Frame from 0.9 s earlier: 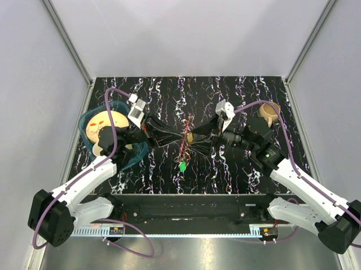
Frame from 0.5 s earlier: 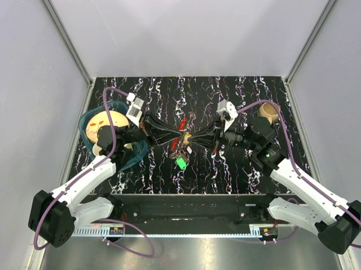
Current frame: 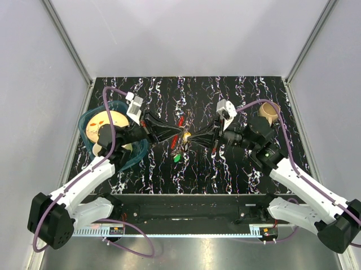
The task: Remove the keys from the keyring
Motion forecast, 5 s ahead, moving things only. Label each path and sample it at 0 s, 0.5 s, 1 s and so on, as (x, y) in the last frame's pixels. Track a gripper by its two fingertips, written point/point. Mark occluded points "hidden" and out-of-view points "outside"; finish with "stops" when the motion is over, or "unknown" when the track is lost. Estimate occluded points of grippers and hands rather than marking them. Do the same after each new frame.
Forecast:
red-handled metal keyring: (181, 132) (178, 128) (176, 126) (172, 123) (175, 124) (176, 126) (176, 128) (174, 125) (146, 122) (134, 124) (134, 126)
key with yellow tag: (186, 137) (182, 134) (182, 131) (182, 126) (181, 126) (180, 127) (184, 147) (166, 140) (164, 138) stops
key with green tag: (177, 157) (173, 152) (176, 150) (182, 147) (181, 147) (179, 150) (177, 153) (171, 152) (159, 143) (150, 141) (148, 145)
robot's left gripper: (182, 129)/(182, 129) (181, 126)/(181, 126) (180, 124)/(180, 124) (177, 122)/(177, 122) (176, 122)/(176, 122) (175, 123)/(175, 123) (175, 125)/(175, 125) (173, 125)/(173, 125) (146, 120)/(146, 120) (134, 121)/(134, 121) (134, 122)/(134, 122)
robot's right gripper: (188, 137)/(188, 137) (183, 136)/(183, 136) (181, 133)/(181, 133) (179, 126)/(179, 126) (181, 125)/(181, 125) (183, 127)/(183, 127) (182, 134)/(184, 132) (191, 129)/(194, 128) (177, 131)/(183, 129) (161, 129)/(167, 128) (158, 133)/(163, 131)

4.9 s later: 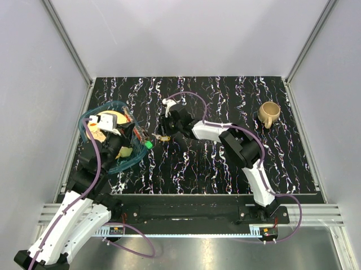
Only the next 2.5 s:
red-handled metal keyring: (134, 125) (134, 126) (140, 123) (161, 121) (169, 136) (167, 139)
key with yellow tag: (162, 138) (165, 139) (180, 138) (201, 134) stops
key with green tag: (148, 145) (146, 146) (151, 142) (170, 136) (175, 144) (179, 151)
robot's left gripper: (134, 122)/(134, 122) (132, 122)/(132, 122) (137, 122)/(137, 122) (163, 113)/(163, 113) (171, 127)/(171, 127) (162, 121)/(179, 124)
robot's right gripper: (158, 132)/(163, 131) (157, 137)/(160, 136) (184, 137)/(184, 137) (222, 129)/(222, 129) (217, 128)/(225, 128) (213, 123)/(229, 123)

